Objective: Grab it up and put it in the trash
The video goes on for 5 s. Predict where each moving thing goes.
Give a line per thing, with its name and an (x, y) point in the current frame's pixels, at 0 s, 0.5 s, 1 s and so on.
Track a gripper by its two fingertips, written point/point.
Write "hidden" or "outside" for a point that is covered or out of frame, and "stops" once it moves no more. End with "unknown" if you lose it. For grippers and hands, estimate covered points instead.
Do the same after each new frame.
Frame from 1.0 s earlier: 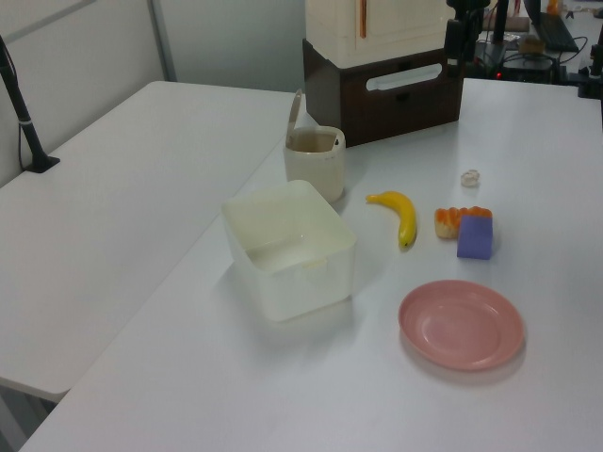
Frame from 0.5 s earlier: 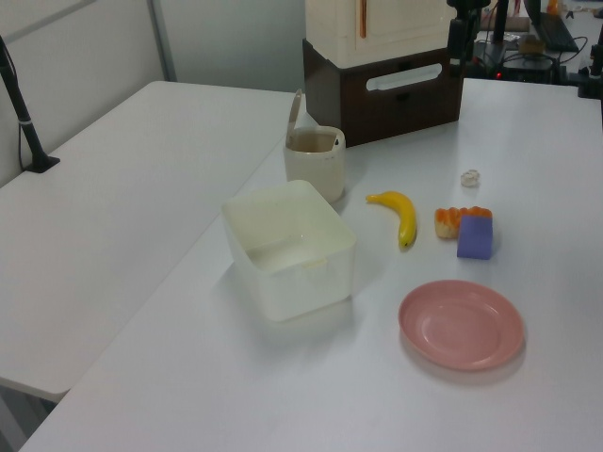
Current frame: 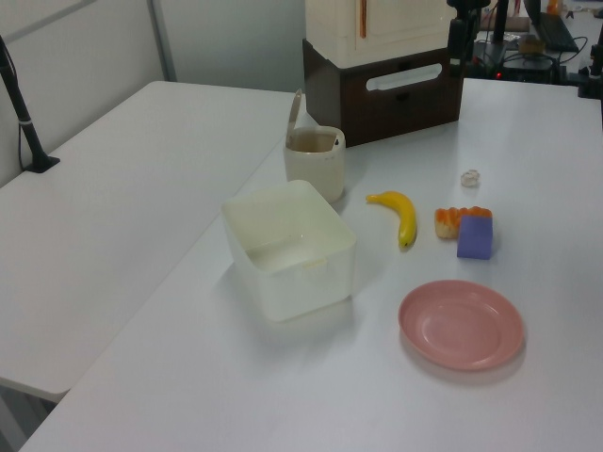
gripper: (466, 61)/(454, 76) (466, 61)/(454, 76) (466, 60)/(455, 76) (466, 60)/(455, 76) (474, 60)/(463, 76) (475, 60)/(465, 75) (477, 60)/(466, 75) (505, 78)/(490, 89) (494, 127)/(479, 141) (476, 154)/(461, 171) (479, 158)/(467, 178)

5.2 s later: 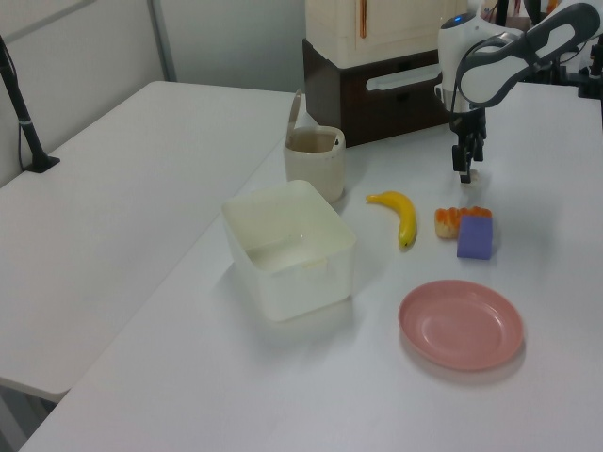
crumpled white paper ball: (470, 178) (469, 176) (451, 160) (412, 122) (386, 107) (356, 103) (324, 101) hidden hidden hidden hidden
gripper: (479, 162)/(467, 182) (478, 172)/(472, 185) (458, 163)/(456, 168) (412, 120)/(408, 124) (394, 105)/(388, 108) (363, 110)/(355, 112) (328, 104)/(320, 104) (326, 116)/(311, 117) (343, 100)/(307, 101) (399, 74)/(369, 84) (449, 54)/(426, 67)

